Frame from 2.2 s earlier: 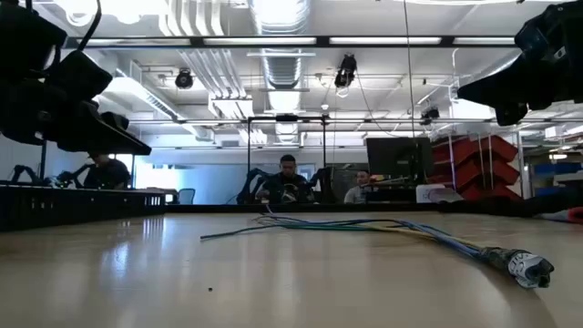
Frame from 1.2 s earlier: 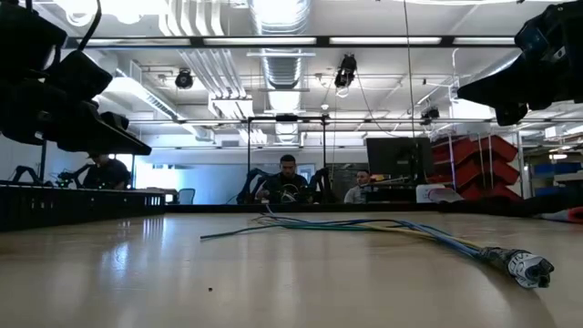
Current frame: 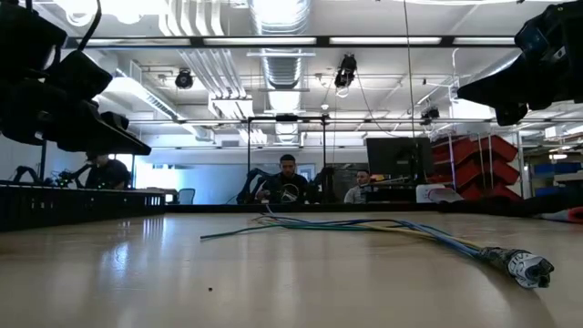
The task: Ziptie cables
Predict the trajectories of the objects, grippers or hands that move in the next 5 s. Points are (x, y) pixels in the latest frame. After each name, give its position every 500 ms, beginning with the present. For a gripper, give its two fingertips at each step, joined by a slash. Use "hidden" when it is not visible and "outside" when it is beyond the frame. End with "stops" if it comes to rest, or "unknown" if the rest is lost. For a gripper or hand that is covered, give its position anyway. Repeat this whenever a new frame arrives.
bundle of colored cables: (397, 231) (397, 231) (397, 231) (397, 231) (396, 230) (395, 230) (394, 230) (360, 220) (327, 210) (281, 218) (280, 218)
left gripper: (151, 149)/(148, 153) (148, 5)/(145, 7) (198, 38)/(196, 31) (280, 103)/(275, 96) (335, 152)/(333, 144) (380, 194)/(386, 186) (426, 236)/(438, 227) (386, 220)/(395, 214) (346, 205)/(352, 201) (299, 210)/(304, 208) (301, 210)/(308, 206)
right gripper: (457, 95)/(458, 90) (457, 95)/(458, 90) (457, 95)/(458, 90) (457, 95)/(458, 90) (457, 94)/(458, 90) (457, 94)/(458, 90) (457, 94)/(458, 89) (461, 90)/(461, 85) (464, 86)/(465, 81) (435, 162)/(439, 156) (404, 211)/(408, 206)

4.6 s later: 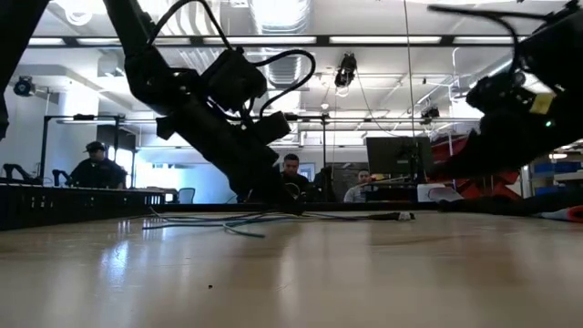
bundle of colored cables: (280, 218) (280, 218) (280, 218) (285, 215) (305, 153) (326, 114) (327, 123) (328, 133) (330, 141) stops
left gripper: (297, 214)/(303, 211) (302, 210)/(309, 205) (303, 210)/(309, 205) (307, 209)/(313, 204) (307, 209)/(313, 204) (232, 189)/(238, 184) outside outside outside outside outside
right gripper: (425, 178)/(431, 171) (398, 220)/(403, 214) (388, 218)/(392, 213) (391, 198)/(394, 193) (377, 76)/(375, 72) (375, 36)/(373, 32) (377, 51)/(375, 48) (379, 67)/(377, 64) (384, 84)/(383, 79) (384, 84)/(383, 79) (381, 79)/(379, 75)

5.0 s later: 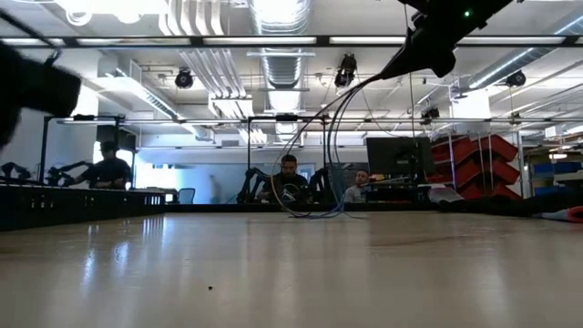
bundle of colored cables: (328, 139) (311, 137) (293, 135) (276, 132) (302, 137) (264, 138) (280, 173) (296, 208) (302, 221) stops
black zip tie: hidden hidden hidden (261, 84) (307, 92) (325, 134) (312, 162) (299, 191) (288, 205) (278, 209) (269, 213)
left gripper: outside outside outside (267, 0)/(263, 0) (316, 15)/(313, 12) (347, 72)/(344, 67) (331, 107)/(330, 101) (315, 142)/(316, 135) (302, 162)/(304, 155) (290, 173)/(293, 167) (279, 184)/(281, 179)
right gripper: (381, 79)/(379, 75) (361, 74)/(359, 70) (341, 70)/(339, 66) (322, 65)/(320, 61) (343, 70)/(340, 67) (331, 100)/(329, 96) (352, 132)/(344, 130) (374, 163)/(359, 164) (371, 183)/(355, 182) (351, 196)/(339, 190) (330, 208)/(322, 197)

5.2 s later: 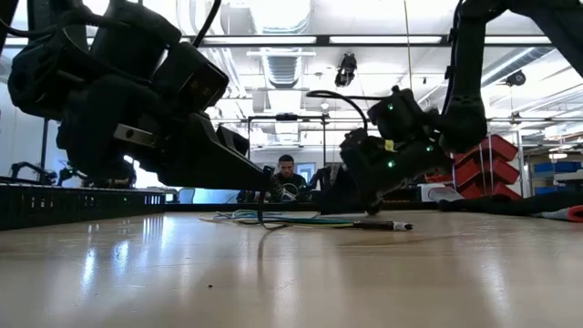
bundle of colored cables: (302, 221) (298, 221) (287, 222) (279, 223) stops
black zip tie: (265, 214) (248, 216) (241, 215) (234, 208) (235, 196) (215, 199) (195, 209) (200, 212) (200, 220) stops
left gripper: (274, 189)/(277, 183) (274, 189)/(277, 183) (274, 189)/(277, 183) (275, 178)/(277, 172) (283, 148)/(284, 141) (245, 145)/(246, 138) (200, 163)/(202, 157) (196, 173)/(198, 167) (182, 188)/(184, 183) (176, 201)/(179, 195) (180, 210)/(183, 205)
right gripper: (322, 213)/(315, 200) (313, 217)/(308, 210) (319, 218)/(315, 214) (330, 208)/(326, 204) (343, 161)/(339, 157) (314, 171)/(310, 167) (267, 207)/(263, 202) (274, 202)/(268, 197) (283, 204)/(273, 199) (298, 214)/(284, 206) (304, 210)/(290, 205)

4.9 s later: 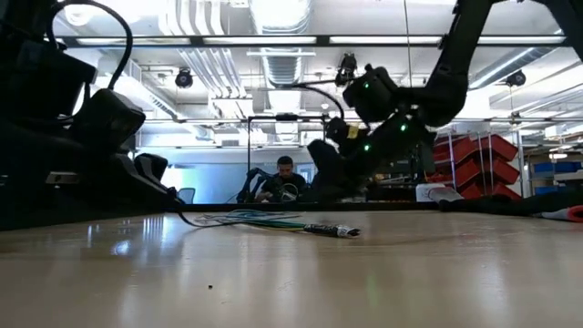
black zip tie: (202, 222) (204, 224) (204, 224) (204, 224) (204, 224) (207, 222) (209, 221) (211, 220) (212, 221) (213, 221) (215, 217)
right gripper: (303, 209)/(291, 204) (304, 214)/(289, 208) (307, 213)/(292, 208) (307, 214)/(289, 209) (305, 215)/(289, 208) (298, 214)/(284, 208) (293, 209)/(281, 201) (290, 203)/(280, 192) (286, 202)/(276, 190) (283, 202)/(271, 196) (274, 197)/(265, 194)

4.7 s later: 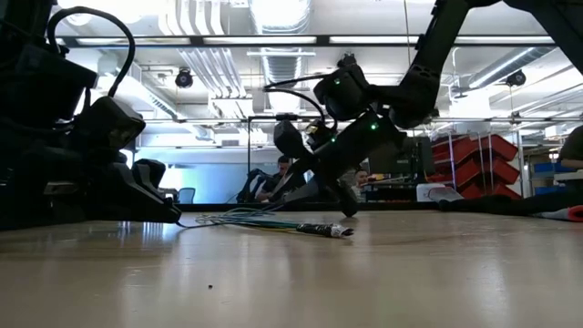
black zip tie: (213, 221) (217, 215) (221, 208) (223, 184) (223, 171) (224, 169) stops
left gripper: (178, 220)/(181, 213) (183, 206)/(186, 199) (188, 191)/(190, 185) (201, 162)/(204, 157) (214, 126)/(215, 121) (218, 132)/(221, 125) (220, 131)/(222, 124) (221, 129)/(224, 123) (220, 129)/(223, 123) (219, 128)/(221, 122) (214, 139)/(215, 132)
right gripper: (281, 202)/(270, 200) (269, 194)/(261, 190) (257, 186)/(253, 181) (243, 166)/(240, 161) (235, 161)/(233, 156) (237, 160)/(234, 155) (238, 160)/(236, 156) (240, 161)/(237, 157) (238, 158)/(235, 153) (237, 154)/(234, 149) (229, 143)/(227, 138)

